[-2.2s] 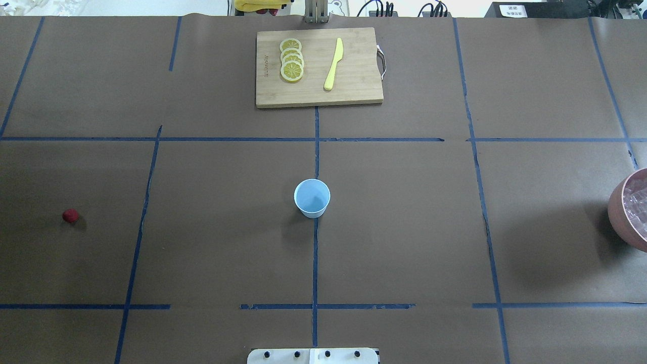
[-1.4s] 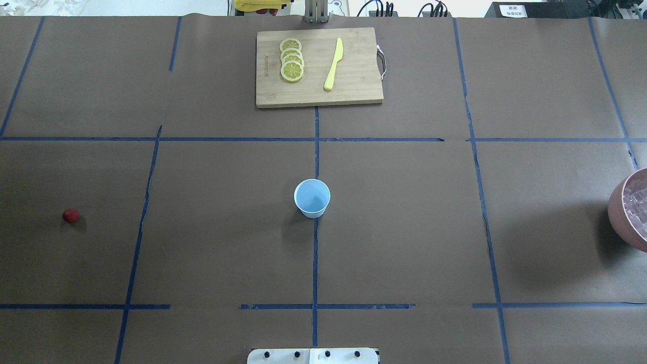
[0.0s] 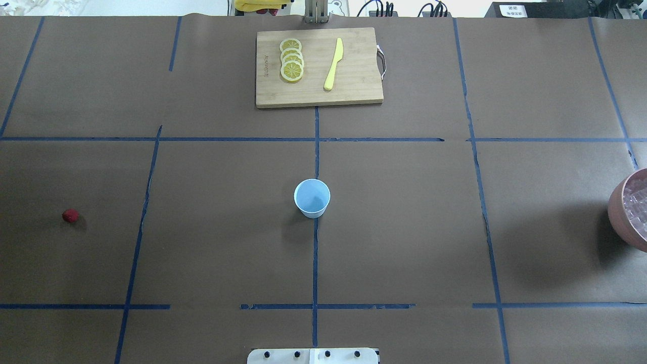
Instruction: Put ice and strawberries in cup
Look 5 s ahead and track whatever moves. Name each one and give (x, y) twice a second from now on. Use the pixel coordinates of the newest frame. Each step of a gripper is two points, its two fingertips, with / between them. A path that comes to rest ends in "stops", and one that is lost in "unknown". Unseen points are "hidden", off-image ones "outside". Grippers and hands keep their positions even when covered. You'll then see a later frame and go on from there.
clear ice cube: hidden hidden hidden hidden hidden hidden (551, 152) (453, 160) hidden hidden hidden
robot's right gripper: outside outside outside outside outside (628, 162)/(637, 159) (555, 144)/(564, 143) (450, 155)/(460, 155) (370, 178)/(380, 179) (322, 184)/(332, 185) (311, 191)/(321, 192)

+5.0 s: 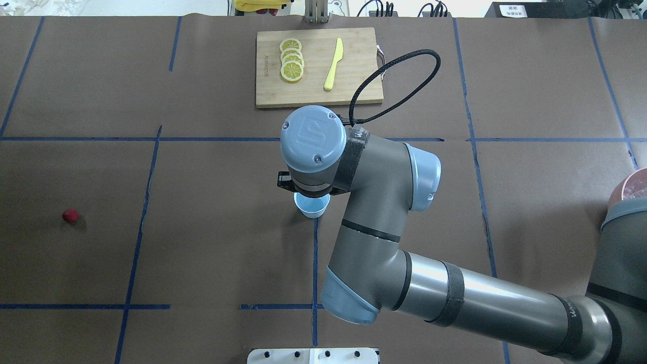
robot's right gripper: (311, 190)/(321, 191) (307, 197)/(319, 198) (294, 193)/(333, 195) (353, 170)/(395, 168) (481, 167)/(520, 151) (578, 182)/(609, 157) (633, 205)/outside outside outside outside outside

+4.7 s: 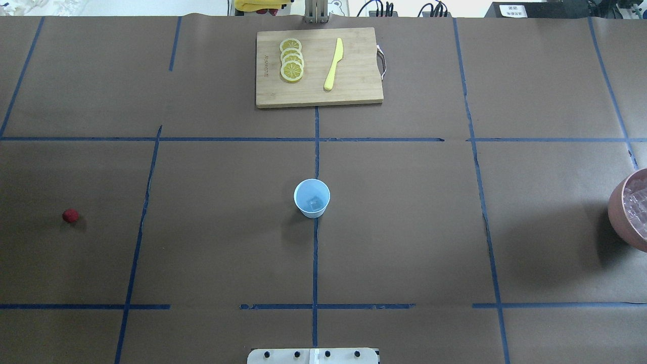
clear ice cube: hidden hidden hidden hidden hidden hidden hidden (583, 173) (527, 178) (427, 187) (327, 195)
robot's right gripper: outside outside outside outside outside outside outside (627, 176)/(640, 175) (513, 175)/(527, 175) (371, 185)/(385, 188) (306, 189)/(320, 192)

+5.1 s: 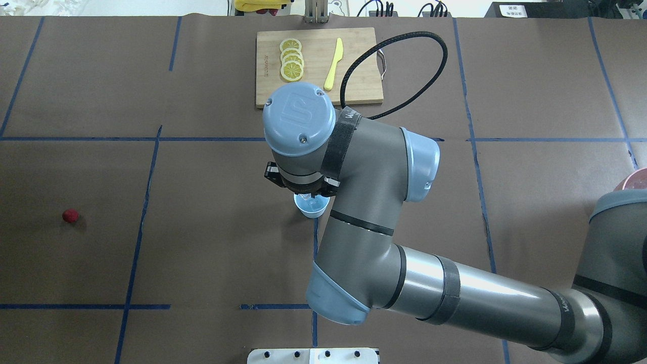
robot's right gripper: (302, 189)/(315, 192) (302, 189)/(315, 192) (295, 189)/(326, 194) (312, 179)/(355, 182) (431, 162)/(474, 154) (569, 165)/(608, 148) (642, 195)/outside outside outside outside outside

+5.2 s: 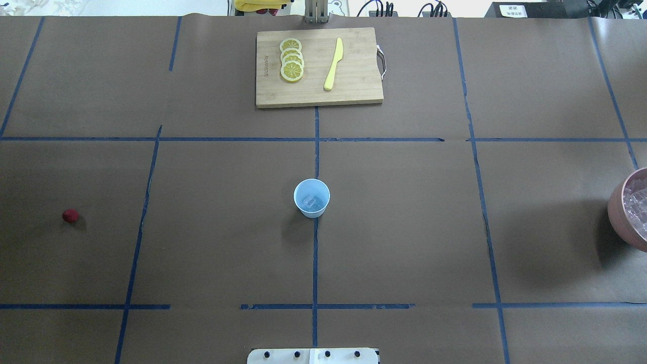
clear ice cube: hidden (621, 161) (577, 144) (490, 142) (394, 167) hidden hidden (312, 204) stops
robot's right gripper: outside (641, 185)/outside (590, 146)/(599, 144) (491, 144)/(501, 143) (387, 172)/(398, 172) (323, 187)/(334, 188) (312, 194)/(323, 195) (306, 193)/(327, 196) (294, 187)/(335, 191) (332, 152)/(374, 154) (445, 113)/(485, 108)

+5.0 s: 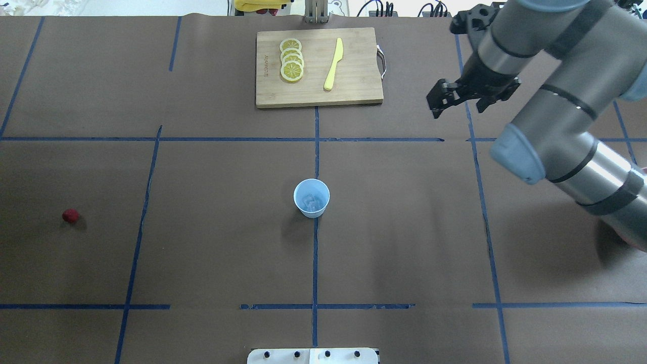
robot's left gripper: outside outside outside outside outside outside/(9, 187) (33, 211)/(70, 211) (51, 219)/(87, 219) (54, 218)/(91, 218) (58, 220)/(91, 220) (72, 222)/(83, 222)
robot's right gripper: (435, 116)/(476, 111) (568, 102)/(604, 88) outside outside outside stops

